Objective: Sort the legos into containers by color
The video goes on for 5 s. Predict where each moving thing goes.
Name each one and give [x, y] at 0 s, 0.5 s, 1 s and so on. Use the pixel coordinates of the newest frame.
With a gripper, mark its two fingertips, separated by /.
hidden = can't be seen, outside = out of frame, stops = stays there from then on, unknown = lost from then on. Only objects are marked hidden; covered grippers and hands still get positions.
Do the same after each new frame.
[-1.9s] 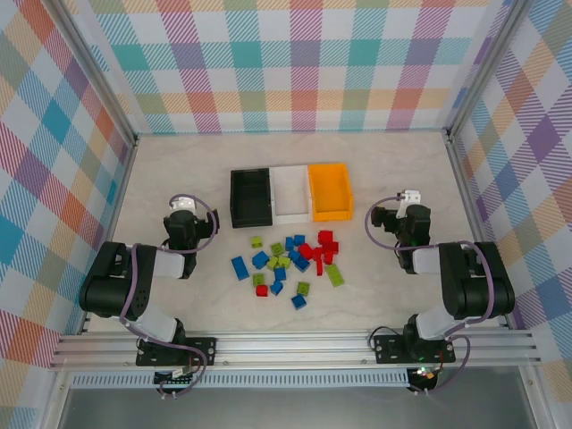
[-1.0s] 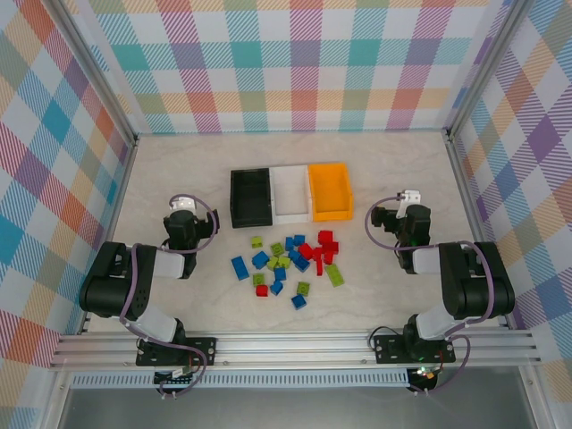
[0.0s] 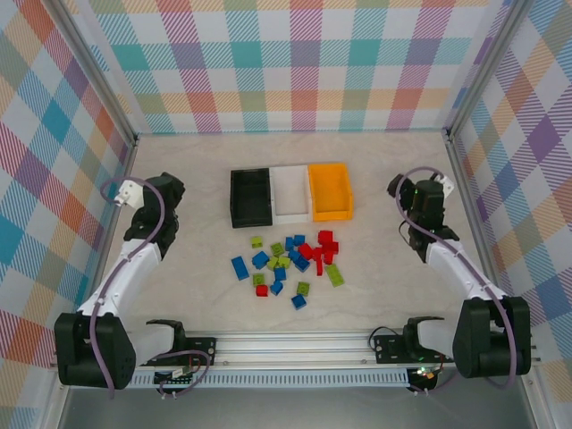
long green brick: [334, 274] [334, 274] hidden hidden hidden hidden hidden [325, 192] hidden hidden [325, 192]
robot's left gripper: [146, 210]/[164, 181] [202, 216]/[229, 198] [200, 236]/[228, 219] [201, 237]/[229, 220] [202, 237]/[230, 220] [203, 236]/[231, 219] [204, 246]/[233, 230] [211, 251]/[235, 238] [226, 264]/[247, 257] [229, 270]/[243, 265] [231, 243]/[240, 239]
robot's right gripper: [400, 180]/[424, 200] [333, 240]/[360, 241] [330, 285]/[353, 278] [328, 282]/[342, 277] [334, 277]/[344, 274] [335, 223]/[345, 222] [323, 191]/[334, 192] [318, 188]/[336, 189] [323, 203]/[340, 203] [325, 199]/[342, 200] [328, 204]/[345, 205]

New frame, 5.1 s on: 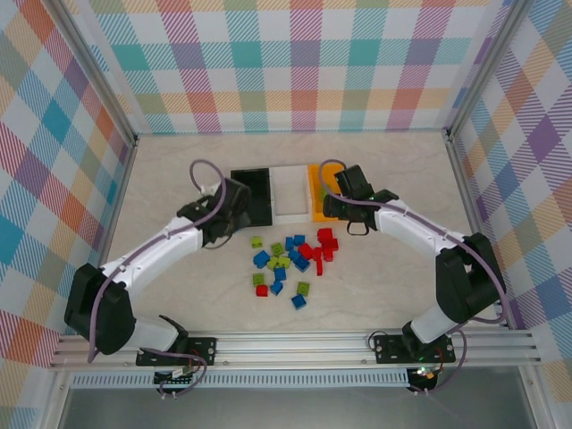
small green brick: [303, 289] [303, 289] [303, 289] [303, 289] hidden hidden hidden hidden [339, 206] stops
small blue brick: [299, 301] [299, 301] [299, 301] [299, 301] [297, 311] [295, 321] [295, 323] [295, 323] [295, 323] [295, 323] hidden
robot's left gripper: [229, 220]/[238, 216] [235, 190]/[243, 187] [231, 190]/[254, 183] [232, 215]/[264, 206] [213, 240]/[244, 229] [210, 244]/[241, 233] [210, 244]/[241, 234] [207, 244]/[239, 234] [202, 246]/[235, 236] [195, 237]/[228, 225] [192, 237]/[225, 225]
robot's right gripper: [329, 206]/[347, 208] [332, 212]/[351, 214] [331, 215]/[352, 217] [306, 268]/[327, 262] [297, 292]/[317, 285] [294, 289]/[313, 282] [300, 282]/[311, 278] [320, 197]/[331, 197] [318, 189]/[336, 190] [291, 256]/[311, 246] [292, 331]/[307, 309]

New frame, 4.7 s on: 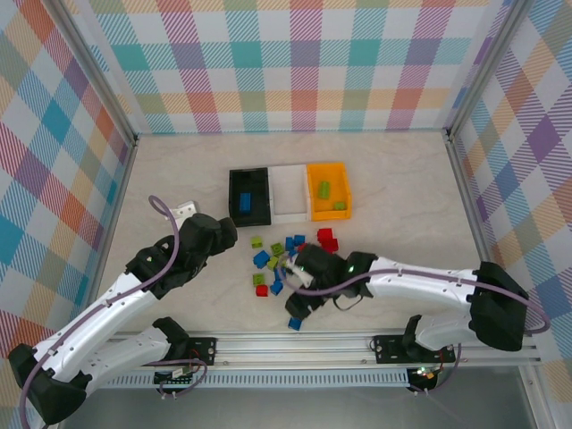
robot's left gripper: [193, 237]/[226, 225] [192, 238]/[225, 226] [190, 239]/[224, 227] [191, 242]/[224, 229] [190, 248]/[222, 235] [190, 251]/[223, 237] [190, 250]/[222, 237] [191, 249]/[223, 237] [190, 248]/[223, 235] [191, 248]/[223, 235] [197, 251]/[229, 239]
robot's right gripper: [292, 307]/[310, 290] [294, 331]/[308, 310] [291, 325]/[299, 312] [273, 278]/[281, 270] [243, 204]/[254, 199] [236, 197]/[255, 191] [275, 271]/[294, 257] [292, 320]/[307, 302] [297, 312]/[304, 303] [249, 215]/[258, 209] [234, 197]/[253, 190]

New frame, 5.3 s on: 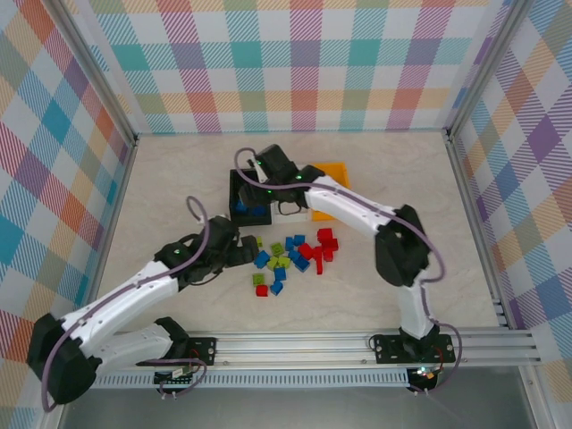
small red brick: [261, 290] [261, 290] hidden hidden hidden hidden [293, 198] stops
robot's left gripper: [220, 253]/[251, 246] [253, 279]/[275, 280] [250, 291]/[270, 293] [252, 291]/[265, 293] [257, 279]/[267, 280] [288, 206]/[298, 206] [285, 190]/[299, 190] [278, 187]/[310, 187] [234, 238]/[267, 235] [205, 257]/[238, 249] [206, 258]/[239, 250]
robot's right gripper: [247, 195]/[267, 188] [290, 221]/[310, 216] [297, 219]/[317, 215] [302, 217]/[323, 214] [307, 219]/[328, 216] [324, 223]/[346, 222] [328, 226]/[350, 225] [327, 226]/[350, 225] [319, 242]/[341, 240] [315, 273]/[330, 270] [317, 266]/[327, 264]

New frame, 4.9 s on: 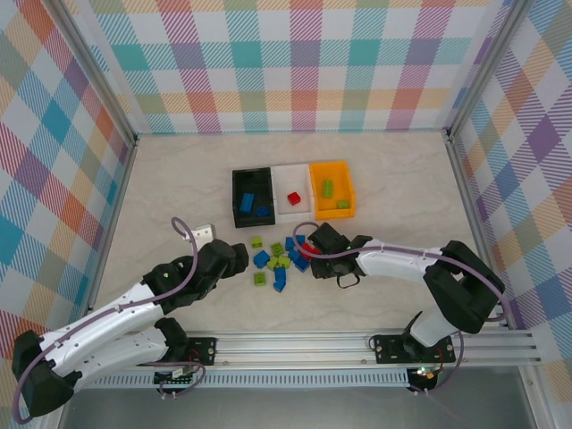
robot's right gripper: [317, 268]/[328, 266] [320, 266]/[325, 265] [309, 242]/[313, 241] [288, 192]/[293, 191] [290, 192]/[310, 189] [327, 256]/[341, 254] [321, 258]/[333, 256] [325, 253]/[335, 252] [330, 252]/[337, 251] [293, 203]/[299, 202] [279, 195]/[294, 193]

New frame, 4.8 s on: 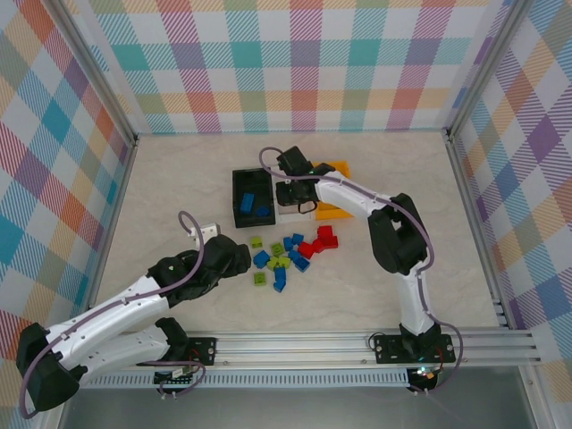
small green brick: [259, 279] hidden hidden hidden hidden hidden hidden [328, 202] [324, 205] [324, 206] hidden
small blue brick: [279, 286] [279, 286] [279, 286] [293, 288] [313, 290] [319, 290] [319, 290] [319, 290] [319, 290] hidden hidden
robot's left gripper: [207, 259]/[241, 252] [210, 259]/[243, 253] [242, 268]/[270, 271] [252, 275]/[270, 278] [253, 278]/[264, 280] [265, 250]/[275, 251] [322, 184]/[331, 184] [326, 185]/[347, 184] [286, 195]/[319, 194] [213, 254]/[245, 248] [202, 260]/[235, 253]
robot's right gripper: [283, 197]/[290, 196] [282, 190]/[300, 188] [314, 237]/[332, 235] [318, 235]/[337, 233] [320, 235]/[339, 232] [330, 231]/[350, 231] [347, 238]/[368, 239] [349, 238]/[372, 240] [324, 261]/[346, 259] [311, 294]/[329, 287] [300, 279]/[309, 275]

